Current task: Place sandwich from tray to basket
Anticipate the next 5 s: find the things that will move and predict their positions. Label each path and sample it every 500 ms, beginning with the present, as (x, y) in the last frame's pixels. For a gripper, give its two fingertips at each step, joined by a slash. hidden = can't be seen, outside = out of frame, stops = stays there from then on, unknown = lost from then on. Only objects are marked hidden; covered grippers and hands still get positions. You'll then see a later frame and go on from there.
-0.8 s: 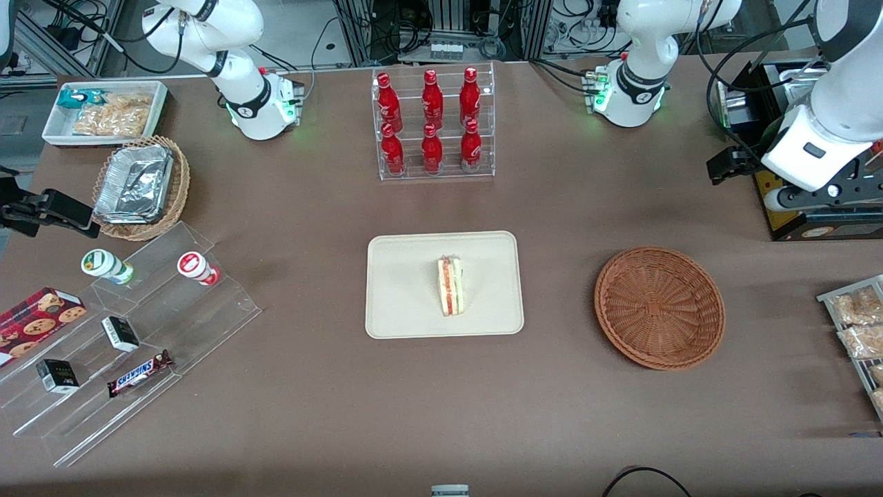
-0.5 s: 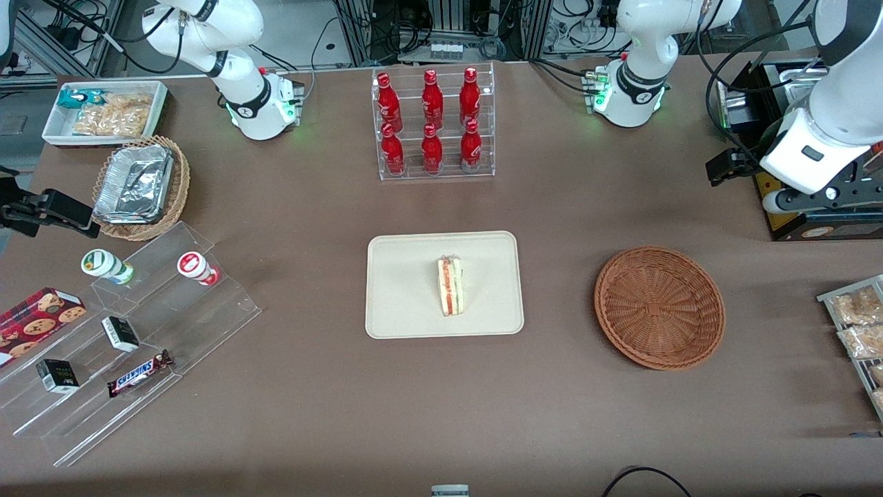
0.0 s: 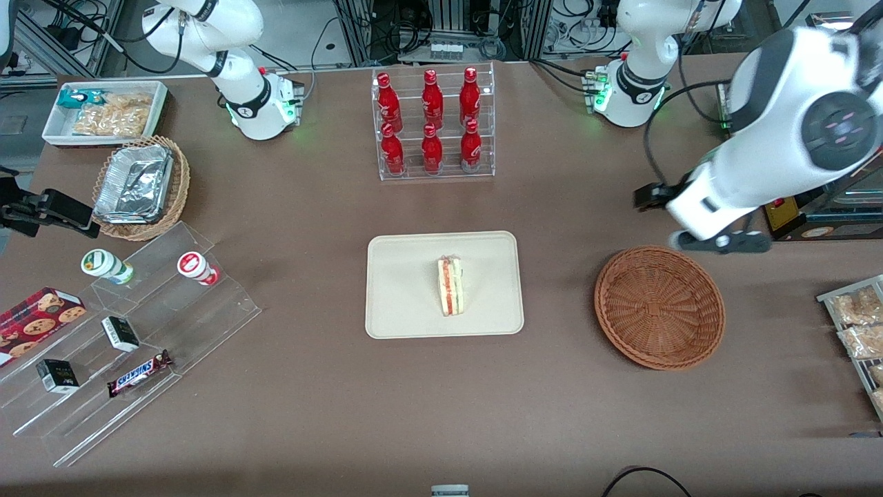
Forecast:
triangular sandwich: (450, 286) (450, 286) (450, 286) (450, 286) (450, 286) (456, 288) (535, 297) (609, 302) (649, 301) (663, 302) (657, 305)
gripper: (643, 207)/(694, 208) (512, 230)/(556, 236) (451, 249)/(491, 250) (430, 260)/(467, 258) (435, 262)/(459, 260) (446, 263)/(450, 262) (512, 281)/(516, 279) (622, 265)/(626, 263) (671, 280)/(675, 278) (659, 289)/(663, 287) (650, 292)/(664, 285)

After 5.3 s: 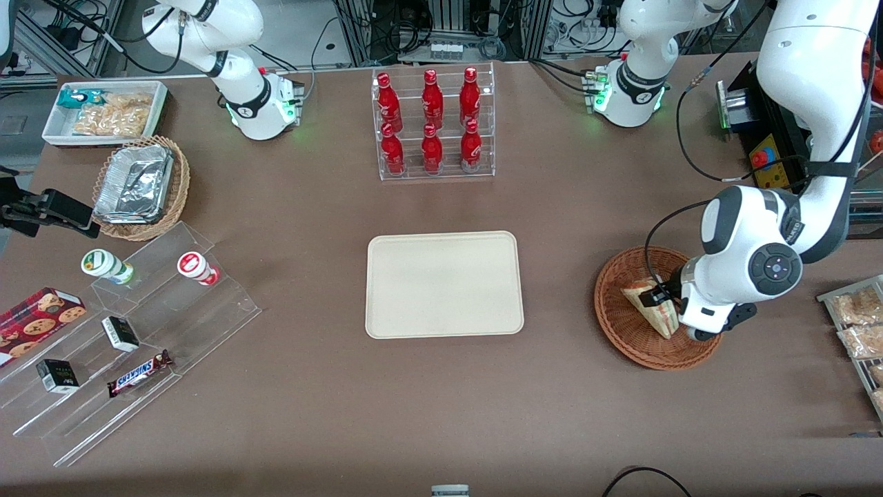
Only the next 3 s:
gripper: (646, 296)/(677, 280) (680, 262)/(723, 243) (713, 171)/(769, 154) (718, 165)/(778, 156) (712, 176)/(771, 167) (697, 177)/(755, 168) (691, 175)/(747, 167)

